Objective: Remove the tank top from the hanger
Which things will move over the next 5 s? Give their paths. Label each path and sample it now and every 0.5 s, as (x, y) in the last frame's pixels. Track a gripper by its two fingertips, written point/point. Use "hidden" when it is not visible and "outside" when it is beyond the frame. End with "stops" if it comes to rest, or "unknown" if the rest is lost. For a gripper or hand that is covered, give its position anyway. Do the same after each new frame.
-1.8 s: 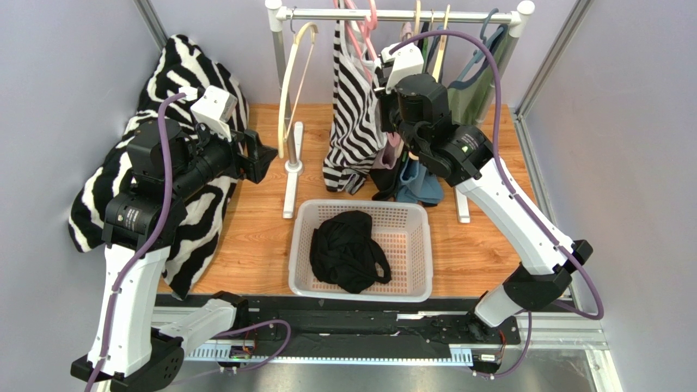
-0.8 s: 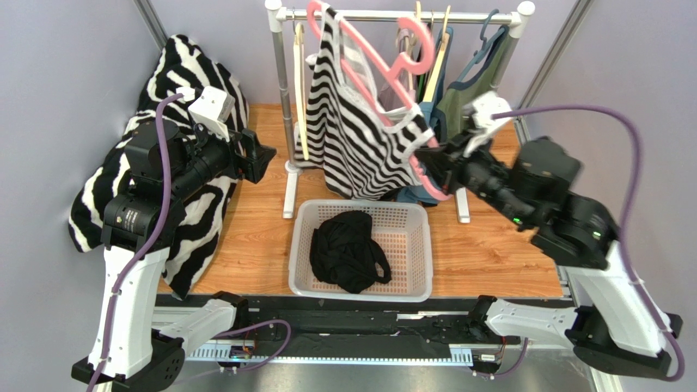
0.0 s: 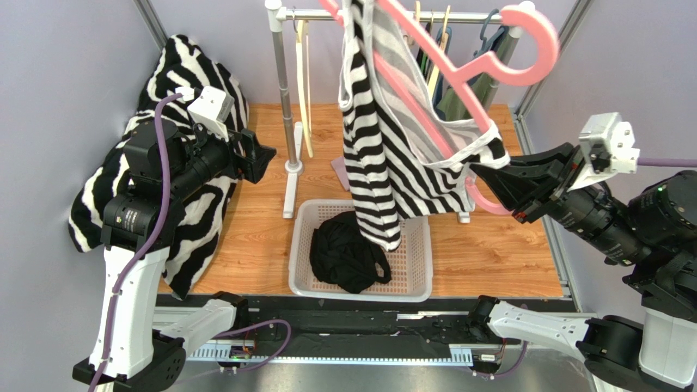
black-and-white striped tank top: (403, 139) (356, 200) (357, 232) (351, 244) (351, 247) (349, 249) (345, 246) (342, 232) stops
pink plastic hanger: (438, 82) (376, 152) (360, 197) (342, 222) (338, 226) (332, 230) (328, 217) (322, 191) (324, 180) (323, 187) (324, 195)
thin cream hanger with metal hook: (304, 85) (296, 85) (302, 84) (300, 84) (299, 82) (297, 82) (300, 79) (291, 79) (298, 76) stops
robot's left gripper: (241, 135)/(274, 149) (241, 133)/(273, 152) (261, 169)/(278, 211) (294, 188)/(294, 230) (304, 212)/(299, 243) (305, 217)/(303, 230) (304, 221)/(304, 221) (301, 190)/(301, 190) (303, 177)/(303, 177) (301, 193)/(301, 193) (302, 197)/(302, 197)
robot's right gripper: (471, 160)/(471, 160) (440, 200)/(440, 200) (420, 229)/(420, 228) (403, 244)/(403, 243) (400, 247)/(400, 246) (394, 250)/(394, 249) (393, 242)/(394, 237) (418, 196)/(441, 175) (378, 211)/(396, 189) (365, 197)/(377, 185) (378, 195)/(378, 195)

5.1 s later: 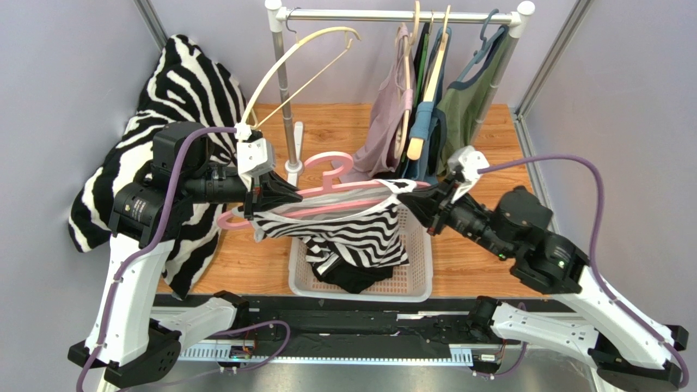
black-and-white striped tank top: (343, 231) (351, 231) (353, 231) (343, 237) (340, 239) (341, 246) (341, 248) (341, 249) (339, 247) (337, 243) (335, 243)
pink plastic hanger: (325, 197) (325, 199) (323, 200) (329, 200) (331, 188) (336, 202) (339, 213) (341, 214) (351, 211) (368, 211) (376, 215)
robot's left gripper: (302, 197)/(302, 197) (301, 201)/(301, 201) (297, 206)/(297, 206) (301, 198)/(301, 198) (307, 183)/(307, 183) (312, 207)/(312, 207) (312, 211)/(312, 211) (312, 213)/(312, 213) (314, 185)/(312, 221) (283, 160)/(301, 193) (302, 183)/(310, 200)
robot's right gripper: (397, 195)/(397, 195) (430, 182)/(430, 182) (445, 183)/(445, 183) (437, 210)/(462, 198) (451, 221)/(478, 202) (421, 217)/(439, 187) (395, 232)/(403, 204) (397, 227)/(399, 219) (400, 228)/(400, 228) (419, 231)/(420, 231) (425, 233)/(426, 232)

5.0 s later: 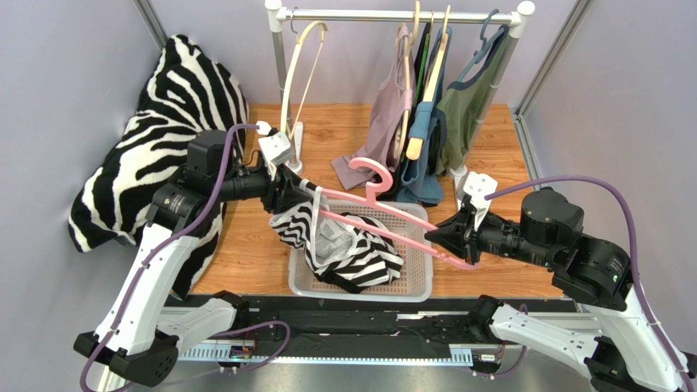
black-and-white striped tank top: (334, 243) (334, 241) (334, 234) (343, 244) (351, 249) stops
pink plastic hanger: (377, 216) (379, 216) (410, 208) (448, 161) (432, 141) (414, 130) (404, 114) (388, 113) (362, 94) (351, 79) (342, 71)
robot's left gripper: (304, 184)/(311, 198) (313, 186)/(313, 186) (296, 164)/(296, 164) (347, 171)/(347, 171) (351, 245)/(351, 246) (339, 237)/(342, 260) (341, 228)/(343, 258) (314, 200)/(318, 241) (273, 161)/(290, 201) (244, 143)/(273, 176) (249, 141)/(279, 171)
robot's right gripper: (426, 233)/(426, 232) (427, 233)/(428, 233) (454, 235)/(454, 234) (498, 202)/(498, 202) (459, 177)/(459, 177) (445, 168)/(446, 168) (434, 144)/(434, 144) (414, 142)/(414, 141) (381, 117)/(381, 117) (362, 98)/(363, 98) (358, 91)/(358, 91)

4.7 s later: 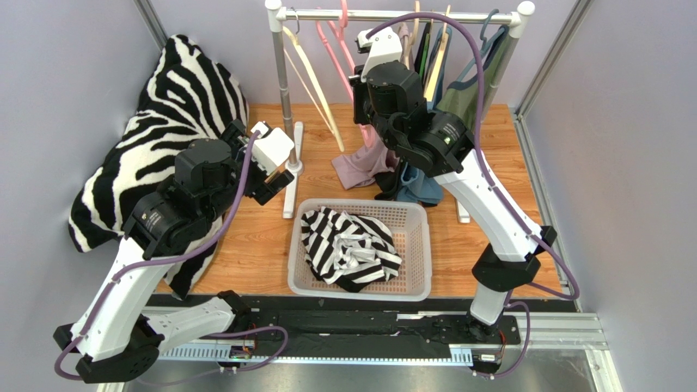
pink plastic hanger: (347, 72) (337, 71) (329, 70) (326, 73) (329, 75) (333, 76) (329, 77) (332, 74) (330, 75) (333, 71) (334, 77)
mauve tank top: (380, 121) (380, 121) (380, 121) (380, 121) (380, 121) (380, 121) (383, 121) (380, 121) (372, 118) (361, 116) (387, 120)
beige plastic hanger: (408, 78) (408, 77) (407, 76) (407, 78) (406, 79) (408, 79) (407, 79) (406, 81) (389, 77) (372, 76) (414, 78)
robot's right gripper: (360, 91)/(361, 91) (352, 94)/(353, 94) (341, 96)/(342, 96) (322, 112)/(342, 108) (375, 98)/(403, 95) (389, 119)/(417, 117) (422, 118)/(450, 118) (409, 113)/(415, 112) (400, 109)/(401, 109) (381, 109)/(382, 109) (424, 112)/(425, 112)

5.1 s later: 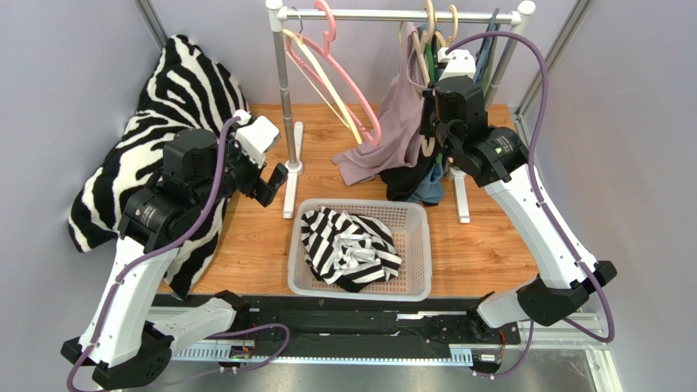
pink plastic hanger: (334, 78) (332, 71) (335, 73) (334, 76) (326, 75) (323, 74) (320, 74) stops
mauve tank top: (392, 121) (392, 118) (382, 114) (382, 131) (413, 118) (395, 170) (378, 206) (367, 229) (360, 244) stops
beige plastic hanger: (423, 78) (417, 74) (399, 76) (394, 97) (439, 77) (413, 118) (384, 162) (353, 196) (332, 217) (327, 218) (325, 212)
thin cream hanger with metal hook: (321, 81) (312, 80) (316, 82) (314, 83) (307, 85) (306, 85) (300, 84) (295, 80) (294, 74) (299, 76) (298, 80)
robot's left gripper: (256, 149)/(286, 177) (255, 149)/(285, 177) (255, 149)/(285, 177) (255, 149)/(285, 177) (254, 149)/(284, 177) (252, 151)/(283, 178) (262, 173)/(282, 211) (267, 195)/(276, 242) (294, 186)/(294, 234) (304, 209)/(302, 229) (304, 215)/(304, 217)
robot's right gripper: (427, 111)/(428, 111) (426, 102)/(427, 102) (416, 100)/(417, 100) (418, 125)/(418, 125) (466, 129)/(467, 129) (464, 168)/(465, 167) (434, 192)/(434, 191) (406, 221)/(406, 220) (402, 232)/(402, 231) (395, 229)/(395, 228) (395, 221)/(395, 220)

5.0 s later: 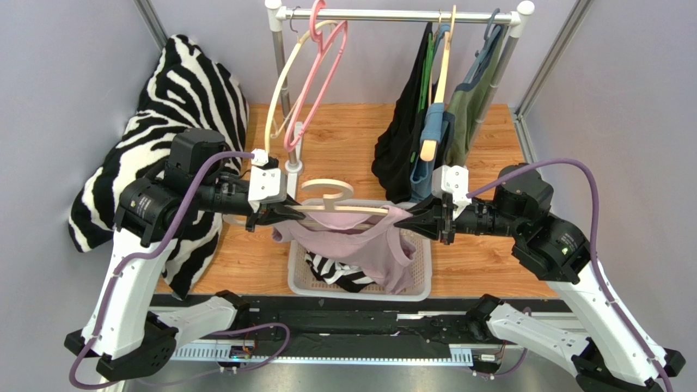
pink plastic hanger: (317, 75) (320, 76) (325, 76) (328, 75) (330, 75) (332, 74) (331, 74) (327, 75) stops
mauve tank top: (356, 245) (352, 236) (352, 231) (352, 232) (356, 231) (365, 229) (362, 232) (347, 243) (345, 253) (344, 256) (341, 250)
beige plastic hanger: (325, 211) (318, 201) (316, 193) (317, 195) (319, 198) (319, 202) (317, 204) (318, 201) (320, 214) (323, 219) (344, 211)
thin cream hanger with metal hook: (297, 81) (300, 84) (309, 84) (311, 83) (314, 81) (314, 79) (314, 79) (314, 80) stops
robot's left gripper: (304, 214)/(304, 216) (292, 205)/(293, 208) (292, 200)/(292, 202) (293, 203)/(294, 205) (294, 204)/(294, 206) (292, 210)/(292, 213) (287, 215)/(287, 217) (292, 199)/(292, 202) (298, 221)/(298, 223) (299, 223)/(299, 226) (281, 170)/(294, 195)
robot's right gripper: (395, 220)/(395, 219) (418, 210)/(438, 179) (402, 229)/(415, 207) (375, 199)/(381, 189) (389, 200)/(389, 200) (424, 180)/(424, 180) (432, 186)/(432, 185) (435, 224)/(460, 198) (406, 220)/(416, 192) (382, 227)/(382, 221) (395, 224)/(395, 223)

